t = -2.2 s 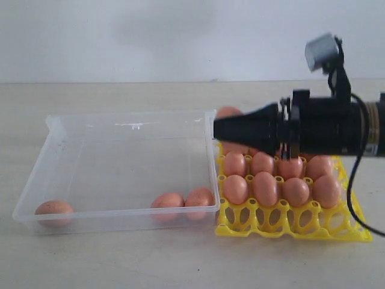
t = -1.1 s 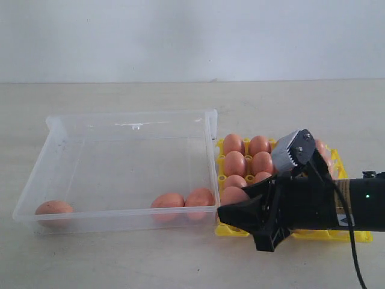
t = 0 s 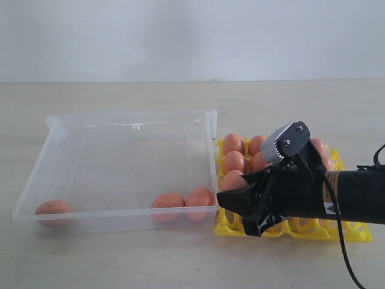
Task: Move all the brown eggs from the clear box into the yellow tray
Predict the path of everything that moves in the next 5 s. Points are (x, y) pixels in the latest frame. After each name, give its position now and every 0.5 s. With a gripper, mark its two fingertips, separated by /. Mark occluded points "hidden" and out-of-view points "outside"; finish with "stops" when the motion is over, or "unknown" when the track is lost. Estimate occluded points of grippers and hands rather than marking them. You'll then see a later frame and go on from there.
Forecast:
brown egg: (235, 191) (237, 196) (236, 207) stops
robot's right gripper: (220, 199)/(236, 183) (222, 204)/(238, 187) (215, 203)/(236, 180) (212, 177)/(236, 155) (152, 66)/(152, 66) (119, 142)/(124, 126) (141, 164)/(143, 139) (151, 188)/(151, 163) (153, 188)/(153, 163) (183, 223)/(181, 197) (179, 223)/(176, 197)

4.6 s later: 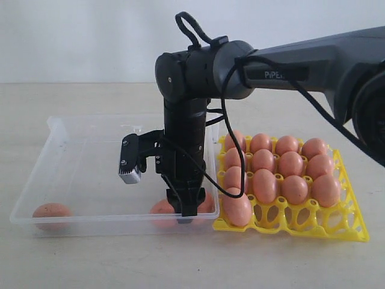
brown egg: (236, 207) (236, 207) (236, 207) (236, 207) (236, 207) (236, 207) (236, 207) (236, 207) (236, 207) (239, 204) (243, 202)
brown egg: (166, 213) (162, 207) (158, 202) (155, 197) hidden hidden (261, 76) (268, 175) (264, 204) (267, 203) (272, 200)
brown egg: (199, 207) (197, 207) (194, 208) (192, 208) (189, 211) stops
yellow egg tray: (286, 188) (286, 188) (286, 188) (286, 188) (286, 188) (286, 188) (286, 188) (286, 188) (286, 188) (288, 185) (291, 180)
robot's right gripper: (184, 223)/(181, 197) (179, 227)/(176, 201) (174, 222)/(169, 196) (163, 215)/(158, 189) (135, 205)/(146, 185) (149, 145)/(175, 137) (237, 75)/(255, 72) (258, 192)/(271, 177) (252, 221)/(265, 202) (252, 220)/(269, 200) (252, 217)/(273, 195)

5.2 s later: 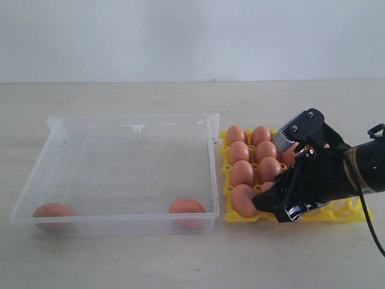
brown egg: (52, 216) (52, 216) (52, 216) (52, 216) (52, 216) (52, 216) (53, 216) (56, 212) (64, 201) (68, 157) (183, 140)
robot's right gripper: (256, 204)/(278, 182) (255, 190)/(279, 169) (261, 149)/(280, 136) (136, 66)/(136, 66) (63, 111)/(63, 111) (71, 135)/(71, 135) (40, 191)/(63, 169) (40, 215)/(63, 191) (52, 211)/(68, 190) (43, 150)/(71, 136) (218, 108)/(239, 113)

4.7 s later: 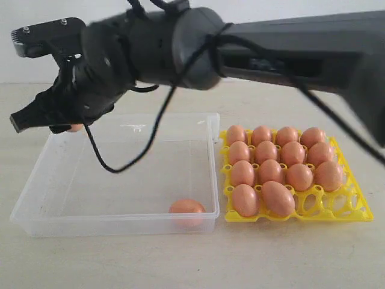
brown egg: (67, 120) (260, 153) (282, 193) (294, 191) (306, 188) (307, 192) (308, 197) (309, 202) stops
robot's right gripper: (52, 124)/(83, 112) (244, 152)/(258, 149) (269, 202)/(281, 188) (282, 193)/(299, 180) (291, 188)/(309, 176) (288, 185)/(311, 172) (281, 168)/(304, 156) (189, 104)/(189, 104) (196, 87)/(196, 87) (148, 139)/(157, 130) (157, 177)/(172, 155)

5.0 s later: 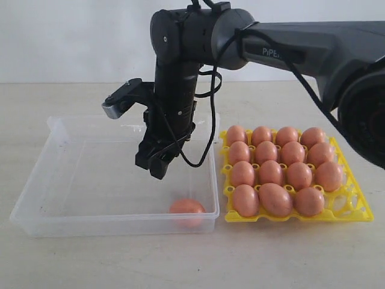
brown egg: (187, 213) (187, 213) (187, 213) (188, 211) (190, 202) (192, 182) (180, 104) (308, 46) (338, 176) (341, 187) (344, 190)
robot's right gripper: (157, 177)/(172, 155) (161, 174)/(180, 152) (186, 203)/(197, 177) (181, 209)/(192, 184) (180, 216)/(191, 192) (177, 197)/(189, 176) (157, 96)/(186, 94) (299, 18)/(318, 28) (323, 156)/(344, 155) (318, 181)/(342, 175) (328, 175)/(355, 169)

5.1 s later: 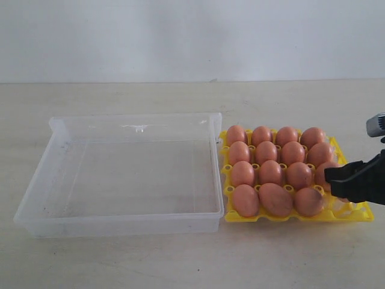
brown egg: (344, 188) (339, 202) stops
robot's right gripper: (330, 173)/(356, 168) (318, 177)/(350, 170) (344, 89)/(353, 88) outside outside outside outside outside stops

